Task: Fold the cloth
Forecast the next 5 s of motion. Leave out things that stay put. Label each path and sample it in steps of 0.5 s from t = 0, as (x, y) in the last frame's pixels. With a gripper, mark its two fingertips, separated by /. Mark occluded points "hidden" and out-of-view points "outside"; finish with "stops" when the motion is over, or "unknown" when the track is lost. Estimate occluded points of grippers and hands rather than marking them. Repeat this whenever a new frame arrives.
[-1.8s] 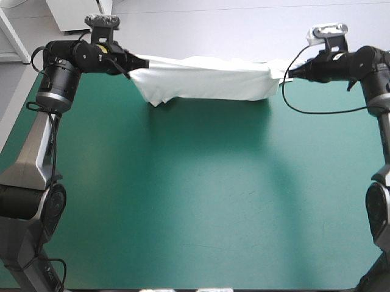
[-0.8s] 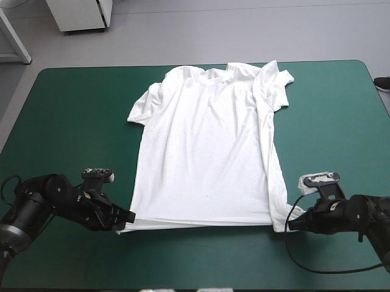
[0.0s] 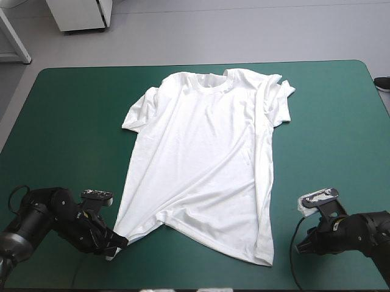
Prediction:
white T-shirt: (205, 159) (205, 160) (205, 160) (205, 160) (205, 160) (205, 160) (205, 160) (205, 160) (205, 158) (204, 147) (201, 108)
left gripper: (118, 244)/(111, 252) (116, 232)/(108, 245) (116, 236)/(108, 250) (112, 247)/(115, 261) (111, 253)/(120, 267) (113, 251)/(122, 263) (114, 251)/(122, 261) (117, 249)/(122, 255) (121, 239)/(123, 243) (118, 195)/(120, 198) (105, 97)/(106, 101)
right gripper: (306, 236)/(313, 251) (305, 233)/(313, 248) (300, 238)/(309, 252) (295, 236)/(306, 250) (289, 237)/(300, 251) (278, 242)/(288, 256) (265, 244)/(268, 261) (259, 250)/(260, 261) (258, 249)/(258, 253) (250, 197)/(250, 201) (277, 86)/(278, 90)

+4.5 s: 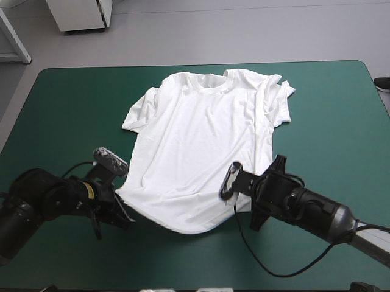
white T-shirt: (204, 146) (201, 106) (203, 89) (196, 74) (200, 38) (226, 51) (223, 67) (221, 99) (219, 131) (222, 157) (222, 164)
left gripper: (118, 192)/(120, 195) (105, 90)/(105, 95) outside outside outside outside (126, 9)/(126, 13) (127, 76)/(126, 80) (128, 147)/(126, 150) (121, 211)/(119, 214) (123, 226)/(121, 229)
right gripper: (249, 193)/(250, 197) (278, 79)/(280, 83) outside outside outside outside (311, 11)/(311, 14) (299, 83)/(300, 86) (290, 160)/(292, 163) (308, 227)/(310, 230) (308, 236)/(309, 239)

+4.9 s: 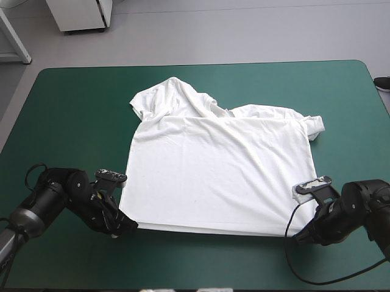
white T-shirt: (222, 163) (223, 167) (224, 169) (224, 172) (224, 173) (224, 173) (224, 173) (224, 173) (224, 173) (224, 173) (221, 160)
left gripper: (123, 226)/(121, 229) (125, 225)/(122, 229) (122, 231)/(116, 239) (119, 238)/(111, 250) (121, 241)/(112, 253) (123, 245)/(116, 254) (122, 246)/(120, 250) (122, 246)/(120, 249) (122, 246)/(120, 249) (123, 246)/(121, 249) (121, 204)/(120, 207)
right gripper: (308, 234)/(310, 237) (306, 246)/(308, 249) (309, 246)/(315, 254) (311, 245)/(321, 260) (314, 242)/(325, 259) (318, 239)/(329, 255) (320, 239)/(331, 256) (319, 251)/(330, 267) (318, 255)/(329, 271) (313, 258)/(321, 269) (308, 220)/(310, 224)

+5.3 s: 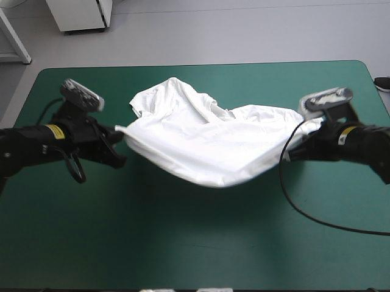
white T-shirt: (216, 137) (218, 80) (207, 73) (208, 73) (209, 74) (210, 75) (206, 91) (209, 100) (207, 127) (208, 151) (208, 166)
left gripper: (118, 130)/(119, 133) (78, 0)/(80, 3) outside outside outside (127, 18)/(128, 21) (139, 66)/(137, 68) (140, 106)/(138, 108) (121, 186)/(119, 189) (116, 226)/(114, 229) (113, 251)/(111, 254)
right gripper: (299, 141)/(300, 145) (334, 9)/(336, 13) outside outside outside (293, 39)/(295, 42) (286, 82)/(288, 85) (289, 120)/(291, 123) (299, 165)/(301, 168) (306, 212)/(307, 215) (309, 241)/(311, 244)

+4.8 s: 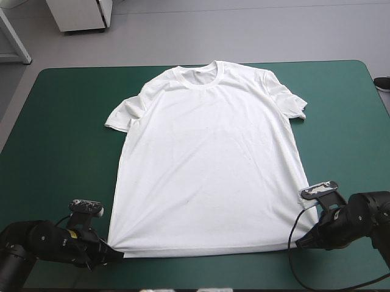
left gripper: (113, 249)/(112, 252) (112, 253)/(110, 256) (117, 244)/(108, 258) (120, 168)/(113, 182) (129, 138)/(124, 152) (131, 141)/(128, 154) (130, 146)/(128, 155) (129, 150)/(128, 153) (129, 150)/(128, 153) (128, 148)/(128, 151) (124, 130)/(123, 133)
right gripper: (310, 240)/(311, 243) (309, 241)/(312, 245) (310, 233)/(320, 250) (301, 167)/(308, 183) (289, 132)/(295, 147) (290, 127)/(298, 143) (291, 122)/(298, 137) (284, 121)/(288, 133) (283, 130)/(285, 136) (283, 133)/(284, 136) (283, 122)/(284, 125)

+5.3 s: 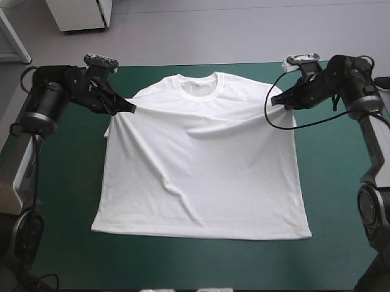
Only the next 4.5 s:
white T-shirt: (202, 161) (208, 103) (208, 85) (206, 40) (211, 83) (210, 125) (208, 146) (208, 151) stops
left gripper: (121, 110)/(119, 113) (79, 58)/(78, 63) (86, 21)/(85, 26) (98, 2)/(97, 5) (120, 60)/(118, 63) (122, 138)/(120, 141) (117, 184)/(115, 187) (117, 187)/(111, 195) (115, 161)/(109, 173) (112, 135)/(106, 148)
right gripper: (286, 105)/(288, 108) (333, 39)/(334, 44) (328, 11)/(329, 15) (317, 0)/(318, 3) (307, 62)/(308, 65) (300, 135)/(302, 138) (298, 176)/(299, 179) (299, 175)/(304, 185) (307, 149)/(313, 164) (302, 128)/(308, 143)

